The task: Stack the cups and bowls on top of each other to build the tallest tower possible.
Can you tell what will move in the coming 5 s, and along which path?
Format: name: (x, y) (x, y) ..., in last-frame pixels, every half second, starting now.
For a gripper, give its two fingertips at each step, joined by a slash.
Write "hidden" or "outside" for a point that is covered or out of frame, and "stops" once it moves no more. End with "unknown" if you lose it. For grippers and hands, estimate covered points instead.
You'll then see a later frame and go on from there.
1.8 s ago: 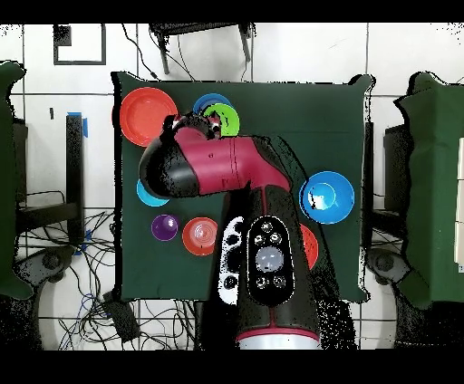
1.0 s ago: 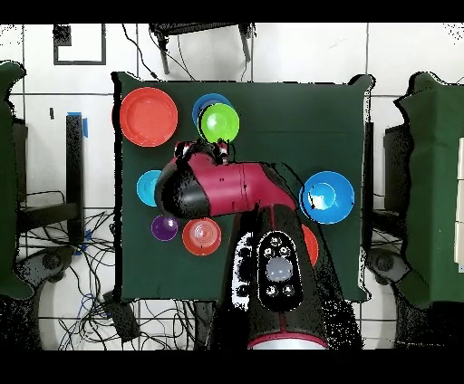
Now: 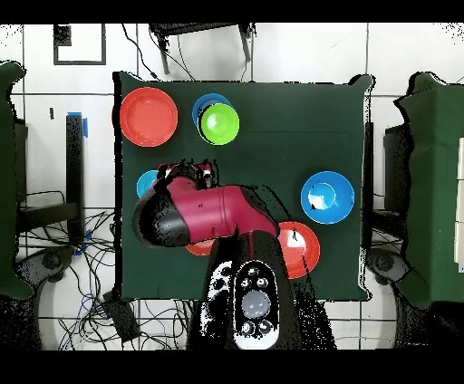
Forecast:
gripper: (187, 159)/(204, 159) (173, 154)/(190, 154) (176, 160)/(193, 160) (183, 166)/(199, 166) (183, 167)/(199, 167) (181, 168)/(197, 168) (184, 170)/(200, 170) (189, 174)/(204, 174) (190, 178)/(205, 178) (184, 180)/(199, 180) (183, 179)/(198, 179)

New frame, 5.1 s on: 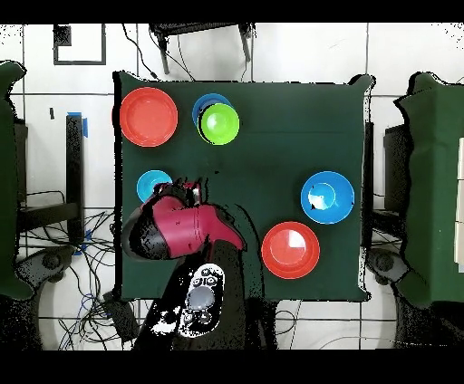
gripper: (184, 177)/(199, 177) (183, 179)/(198, 178) (181, 180)/(196, 180) (182, 181)/(196, 180) (182, 184)/(196, 184) (178, 196)/(192, 197) (173, 203)/(188, 205) (172, 207)/(186, 208) (167, 211)/(181, 212) stops

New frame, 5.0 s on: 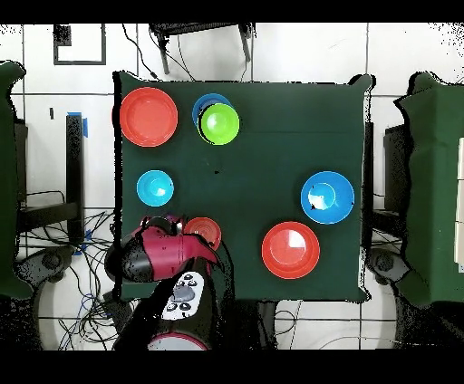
small purple cup: (165, 228) (165, 228) (165, 228) (165, 228) (162, 224) (162, 223) (159, 215) (155, 205) (162, 202) (171, 192) (175, 187)
gripper: (167, 214)/(181, 214) (169, 217)/(183, 218) (171, 221)/(185, 222) (172, 224)/(184, 225) (175, 222)/(175, 222) (175, 221)/(175, 221) (171, 215)/(171, 215) (170, 203)/(170, 203) (176, 202)/(176, 202) (191, 194)/(191, 194) (193, 187)/(193, 187)

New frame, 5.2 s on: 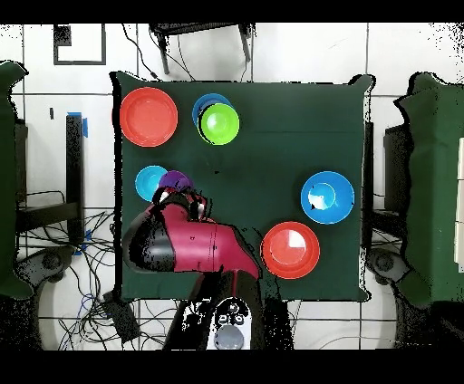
small purple cup: (174, 186) (174, 183) (174, 175) (180, 168) (184, 160) (182, 151) (192, 142) (201, 134) (202, 130) (199, 127) (196, 126)
gripper: (192, 187)/(192, 187) (192, 184)/(192, 184) (193, 177)/(193, 177) (201, 169)/(201, 169) (205, 161)/(205, 161) (203, 151)/(203, 151) (214, 142)/(214, 142) (225, 134)/(225, 134) (225, 131)/(225, 131) (219, 127)/(219, 127) (216, 126)/(216, 126)

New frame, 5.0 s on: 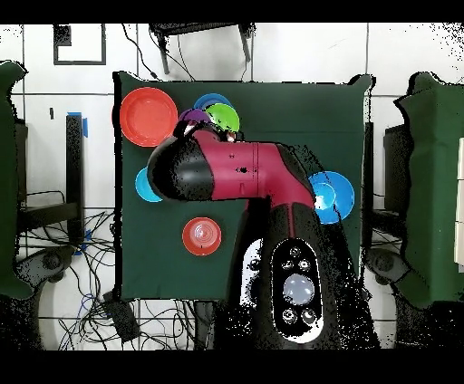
small purple cup: (195, 126) (200, 125) (203, 121) (204, 118) (205, 117) (209, 118) (213, 117) stops
gripper: (216, 126)/(216, 126) (222, 125)/(222, 125) (224, 120)/(224, 120) (223, 116)/(223, 116) (224, 119)/(224, 119) (228, 120)/(228, 120) (232, 120)/(232, 120) stops

